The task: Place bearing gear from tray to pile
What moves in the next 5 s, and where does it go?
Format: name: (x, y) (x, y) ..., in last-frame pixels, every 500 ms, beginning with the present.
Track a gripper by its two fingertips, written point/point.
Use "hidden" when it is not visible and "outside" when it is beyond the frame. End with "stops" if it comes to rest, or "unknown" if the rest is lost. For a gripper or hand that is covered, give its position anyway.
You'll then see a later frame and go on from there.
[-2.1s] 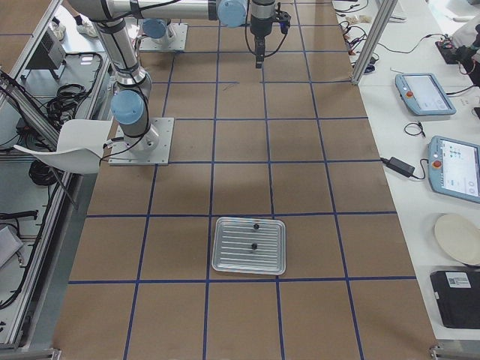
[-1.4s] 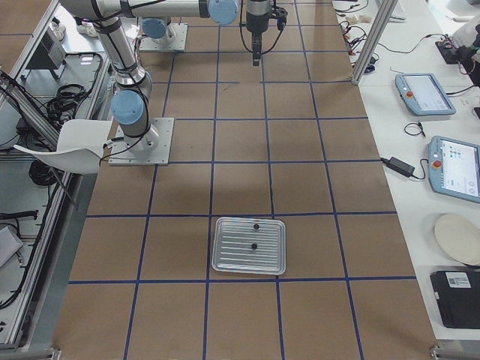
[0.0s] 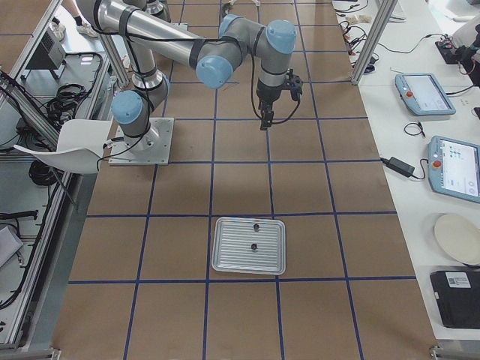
small black bearing gear: (254, 246) (254, 246) (254, 246) (254, 246) (254, 246) (254, 246) (254, 246) (254, 246) (254, 246) (255, 245) (252, 216)
robot's right gripper: (262, 108)/(264, 127) (261, 161)/(265, 183) (256, 211)/(263, 234) (253, 226)/(262, 249) (252, 231)/(259, 253) (251, 231)/(259, 253) (251, 232)/(258, 253) (251, 234)/(257, 252) (251, 236)/(256, 251) (252, 241)/(254, 247) (259, 222)/(260, 228)

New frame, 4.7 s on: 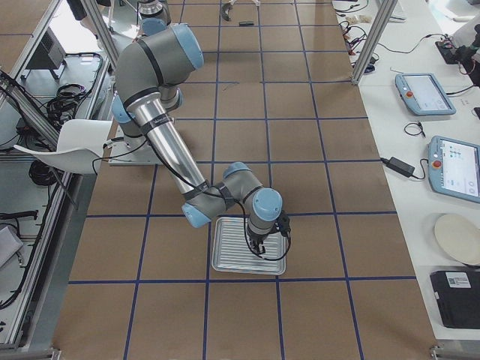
small black bearing gear: (256, 245) (250, 199) (243, 154) (237, 109) (236, 87) (238, 78) (239, 72) stops
robot's left gripper: outside/(247, 0) outside outside outside outside outside outside outside/(245, 3) (243, 20)/(243, 31) (239, 49)/(237, 58) (237, 59)/(235, 69)
robot's right gripper: (253, 241)/(254, 246) (261, 199)/(262, 205) (251, 141)/(251, 145) (237, 105)/(237, 109) (237, 83)/(236, 86) (238, 69)/(237, 72) (245, 68)/(244, 75) (261, 86)/(265, 99) (270, 131)/(280, 147) (262, 171)/(276, 187) (251, 200)/(269, 215)

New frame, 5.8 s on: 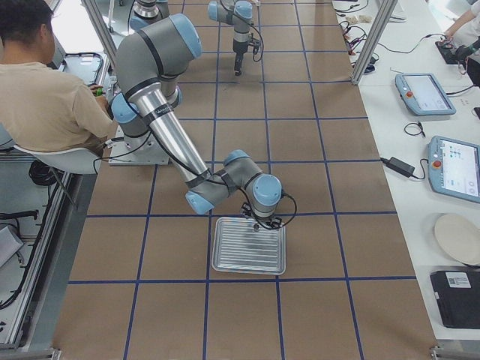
small black bearing gear: (256, 226) (256, 226) (256, 226) (256, 226) (256, 226) (263, 198) (263, 163) (257, 125) (251, 86) (247, 79) (244, 72)
robot's left gripper: (238, 67)/(236, 75) (237, 71)/(236, 74) (243, 64)/(242, 67) (259, 36)/(259, 39) (262, 8)/(261, 11) (249, 6)/(249, 8) (245, 11)/(245, 13) (243, 6)/(243, 12) (244, 0)/(243, 8) outside/(249, 6) (258, 1)/(257, 9)
robot's right gripper: (249, 217)/(270, 228) (248, 221)/(268, 230) (247, 224)/(265, 233) (248, 226)/(262, 233) (252, 228)/(257, 231) (256, 208)/(261, 211) (265, 154)/(269, 158) (260, 113)/(263, 116) (250, 85)/(251, 88) (245, 71)/(245, 74) (244, 70)/(244, 73)

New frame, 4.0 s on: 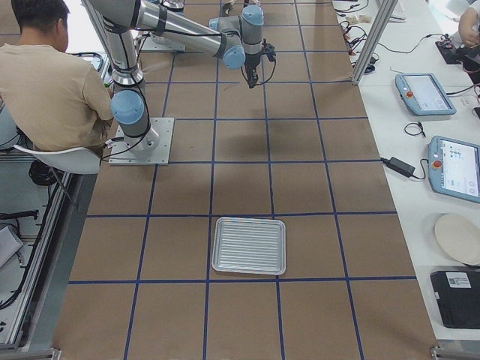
small black bearing gear: (251, 86) (247, 79) (244, 72) (244, 74) (245, 75) (245, 75) (245, 75) (245, 76) hidden hidden hidden
robot's left gripper: (244, 0)/(243, 8) outside/(249, 6) (258, 1)/(257, 9) (261, 10)/(261, 18) (256, 33)/(257, 42) (249, 56)/(249, 66) (244, 66)/(244, 75) (246, 70)/(245, 78) (245, 74)/(245, 77) (246, 70)/(246, 73) (262, 42)/(262, 45)
robot's right gripper: (250, 85)/(251, 88) (245, 71)/(245, 74) (244, 70)/(244, 73) (257, 59)/(258, 71) (259, 54)/(262, 69) (246, 39)/(248, 53) (246, 35)/(249, 49) (246, 38)/(250, 52) (249, 38)/(250, 53) (254, 54)/(253, 69) (254, 58)/(253, 72)

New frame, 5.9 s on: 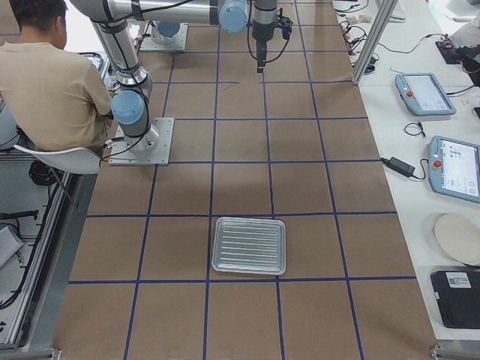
robot's left gripper: (261, 5)/(261, 7) outside/(251, 1) (245, 3)/(244, 5) (244, 8)/(244, 9) (245, 11)/(244, 12) (245, 11)/(244, 12) (245, 9)/(244, 11) outside outside outside outside/(256, 4)

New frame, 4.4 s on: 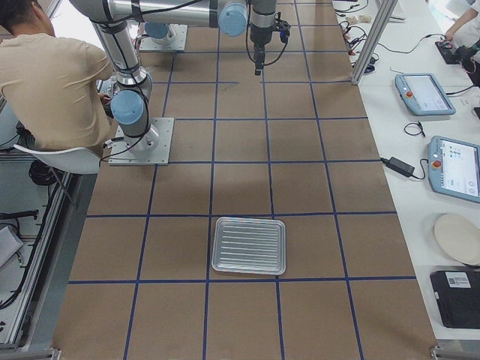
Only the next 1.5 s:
robot's left gripper: outside outside/(257, 3) outside/(249, 1) outside

